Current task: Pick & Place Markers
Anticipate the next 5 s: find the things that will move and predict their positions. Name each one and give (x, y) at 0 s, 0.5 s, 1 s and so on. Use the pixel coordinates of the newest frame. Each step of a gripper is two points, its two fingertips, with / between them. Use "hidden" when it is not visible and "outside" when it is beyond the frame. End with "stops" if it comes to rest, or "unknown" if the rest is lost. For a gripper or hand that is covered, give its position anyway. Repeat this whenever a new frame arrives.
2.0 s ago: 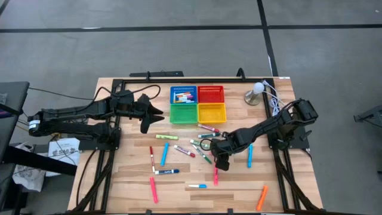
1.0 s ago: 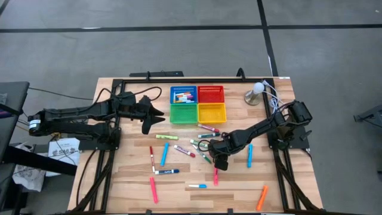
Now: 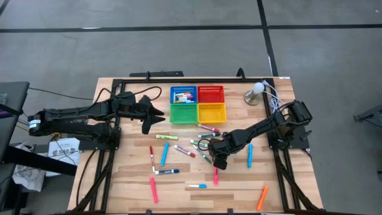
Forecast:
robot's left gripper: (165, 115)/(165, 119) (165, 114)/(166, 119) (166, 114)/(166, 118) (167, 110)/(168, 114) (168, 109)/(168, 112) (177, 108)/(177, 110) (179, 109)/(179, 112) (179, 111)/(178, 114) (181, 108)/(181, 111) (183, 108)/(182, 111) (184, 107)/(184, 109)
robot's right gripper: (219, 156)/(219, 153) (219, 156)/(219, 153) (217, 154)/(217, 153) (202, 148)/(202, 146) (186, 120)/(187, 119) (180, 118)/(180, 117) (180, 116)/(180, 116) (180, 116)/(180, 116) (180, 115)/(181, 114) stops

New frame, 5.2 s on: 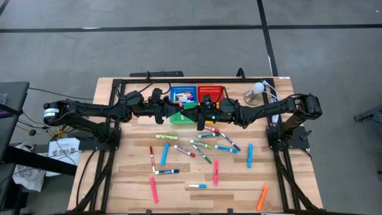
small white marker with pink cap: (181, 110) (181, 110) (181, 109) (182, 99) (184, 90) (186, 93) stops
robot's left gripper: (184, 107)/(184, 108) (184, 107)/(184, 108) (184, 106)/(184, 107) (182, 96)/(182, 97) (191, 88)/(192, 89) (189, 93)/(189, 95) (189, 93)/(189, 95) (187, 95)/(188, 97) (187, 94)/(188, 97) (188, 83)/(190, 86) (178, 109)/(178, 113)
robot's right gripper: (180, 113)/(181, 112) (180, 115)/(181, 113) (181, 123)/(182, 118) (189, 126)/(191, 121) (195, 123)/(196, 117) (210, 110)/(212, 103) (220, 109)/(223, 103) stops

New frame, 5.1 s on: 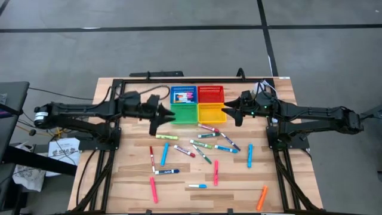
robot's left gripper: (176, 115)/(176, 119) (173, 138)/(171, 142) (175, 153)/(173, 157) (194, 160)/(194, 164) (202, 178)/(202, 182) (203, 178)/(205, 182) (202, 182)/(203, 186) (200, 182)/(201, 186) (197, 183)/(198, 188) (199, 183)/(200, 188) (202, 187)/(202, 192)
robot's right gripper: (221, 109)/(223, 104) (221, 114)/(222, 109) stops

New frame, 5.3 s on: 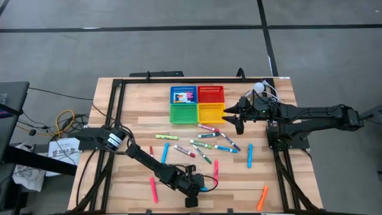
small white marker with blue cap: (199, 188) hidden hidden hidden hidden hidden hidden (198, 140) (192, 105) (183, 90) (183, 95)
robot's left gripper: (199, 184)/(199, 189) (200, 174)/(200, 179) (201, 171)/(202, 175) (202, 171)/(202, 176) (203, 170)/(203, 174) (203, 170)/(203, 173) (206, 168)/(207, 170) (200, 138)/(201, 141) (194, 98)/(195, 100) (181, 87)/(182, 89) (185, 91)/(186, 93)

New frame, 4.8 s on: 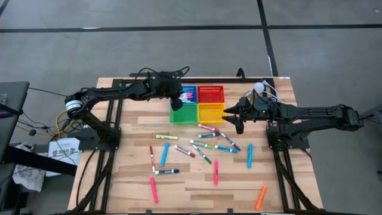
robot's left gripper: (183, 90)/(183, 92) (188, 95)/(189, 97) (187, 93)/(187, 95) (187, 96)/(187, 98) (186, 95)/(187, 98) (187, 90)/(189, 95) (185, 89)/(188, 95) (181, 123)/(181, 130) (179, 146)/(180, 153) (152, 150)/(158, 152) (144, 156)/(151, 156)

